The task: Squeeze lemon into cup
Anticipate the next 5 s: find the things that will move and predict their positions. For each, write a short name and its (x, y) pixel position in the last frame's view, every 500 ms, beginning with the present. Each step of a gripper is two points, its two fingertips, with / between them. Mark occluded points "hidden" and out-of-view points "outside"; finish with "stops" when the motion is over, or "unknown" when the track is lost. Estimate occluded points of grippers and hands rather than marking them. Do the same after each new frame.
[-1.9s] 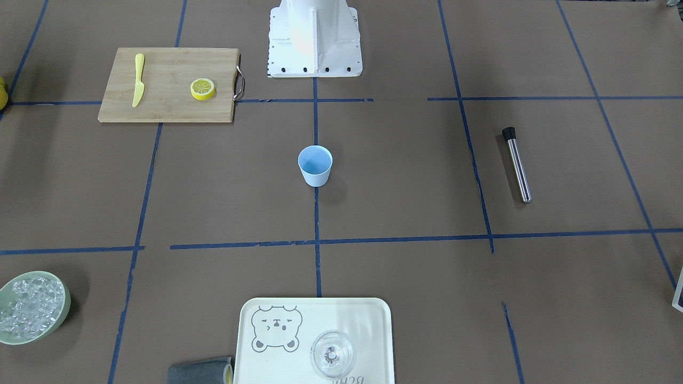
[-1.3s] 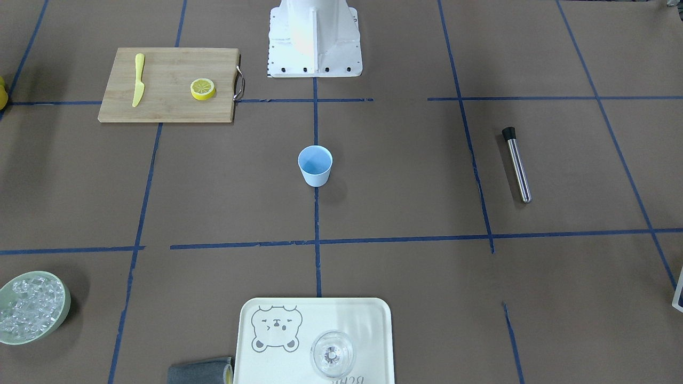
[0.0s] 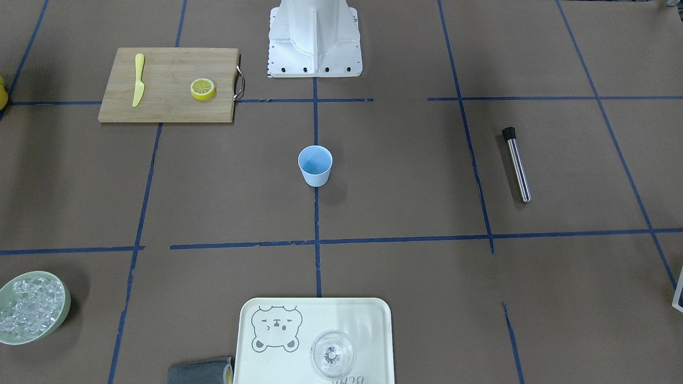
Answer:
robot's right gripper: outside (28, 129)/outside (137, 97)/(95, 109) (199, 79)/(162, 85) (226, 87)/(191, 91) (225, 89)/(191, 93) (217, 91)/(183, 93) (217, 90)/(183, 92) (218, 88)/(185, 91) stops

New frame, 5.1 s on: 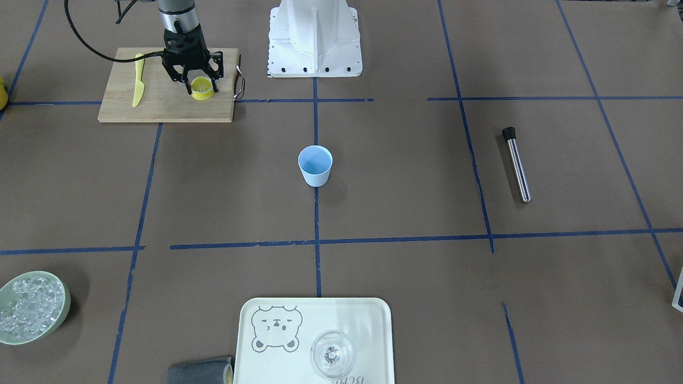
yellow lemon slice: (202, 84) (203, 79) (215, 75) (234, 71) (256, 77) (285, 110) (315, 142) (315, 152) (316, 162) (316, 167) (316, 167)
robot's right gripper: (214, 91)/(192, 93) (214, 90)/(197, 92) (217, 80)/(207, 82) (234, 79)/(223, 80) (273, 91)/(262, 91) (312, 127)/(300, 126) (321, 153)/(308, 152) (324, 158)/(304, 157) (334, 153)/(295, 152) (300, 161)/(258, 162) (185, 184)/(135, 197)

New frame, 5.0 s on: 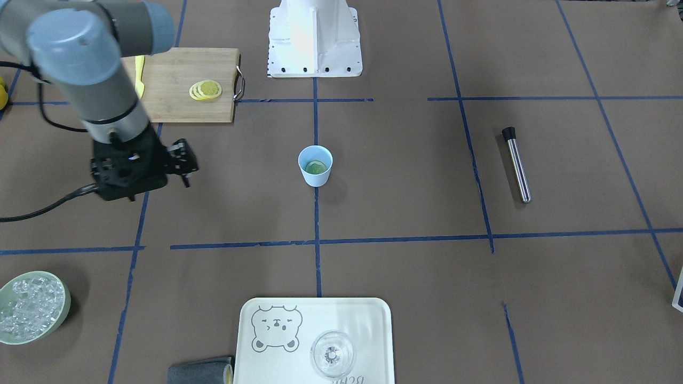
robot's left gripper: outside outside/(681, 103) outside/(681, 109) outside/(652, 128) (634, 173)/(592, 162) (570, 187)/(544, 185) (546, 194)/(523, 193) (537, 193)/(514, 192) (535, 193)/(513, 193) (534, 194)/(513, 193) (529, 194)/(512, 193)
robot's right gripper: (185, 184)/(135, 197) (11, 179)/outside outside outside stops

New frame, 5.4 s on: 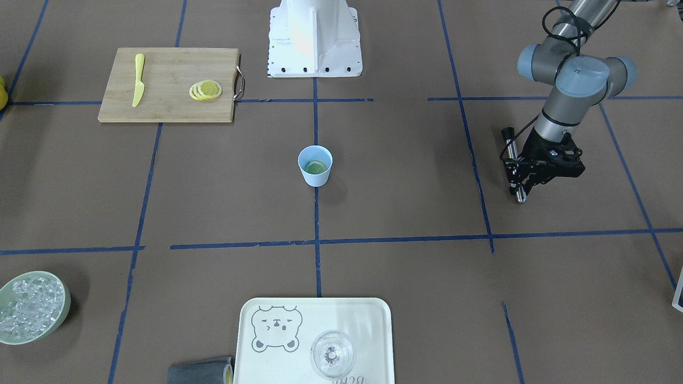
steel muddler with black tip: (514, 164) (508, 162) (472, 161) (405, 144) (351, 137) (313, 142) (294, 139) (291, 138) (292, 139) (294, 140) (285, 126)
robot's left gripper: (524, 194)/(510, 193) (514, 193)/(504, 192) (472, 192)/(460, 186) (407, 166)/(396, 156) (315, 126)/(306, 114) (288, 136)/(281, 125) (268, 129)/(262, 118) (274, 141)/(268, 130) (282, 148)/(276, 139) (277, 138)/(270, 128) (263, 125)/(255, 114)

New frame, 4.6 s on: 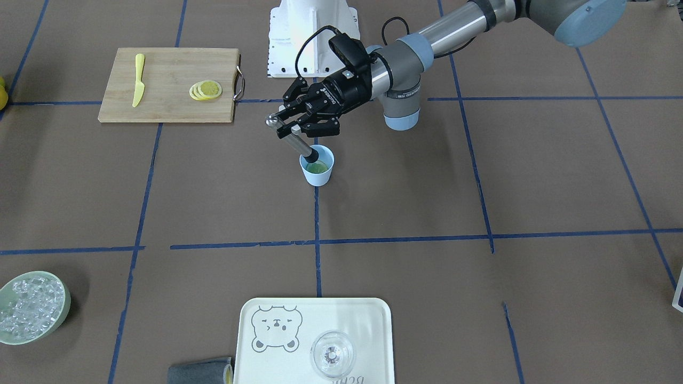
steel muddler with black tip: (295, 140) (283, 124) (328, 124) (383, 127) (431, 131) (478, 136) (507, 146) (522, 160) (531, 174) (526, 185) (526, 185)
robot's left gripper: (276, 135)/(269, 125) (261, 124)/(252, 113) (282, 130)/(272, 120) (373, 148)/(363, 140) (430, 151)/(418, 147) (479, 162)/(467, 160) (518, 180)/(507, 179) (539, 197)/(527, 197) (540, 211)/(528, 211) (583, 217)/(542, 213) outside/(640, 196)

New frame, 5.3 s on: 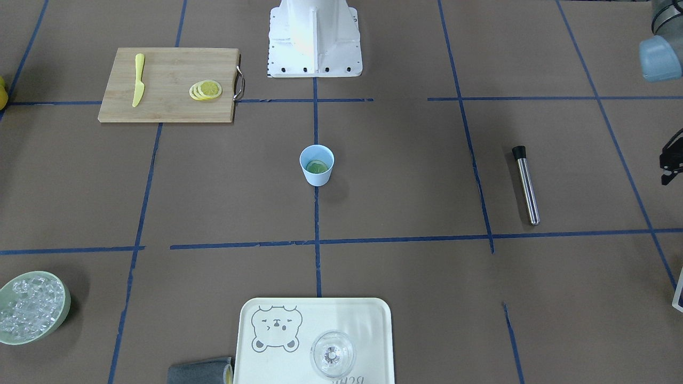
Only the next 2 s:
robot's left gripper: outside/(682, 172) outside outside stops

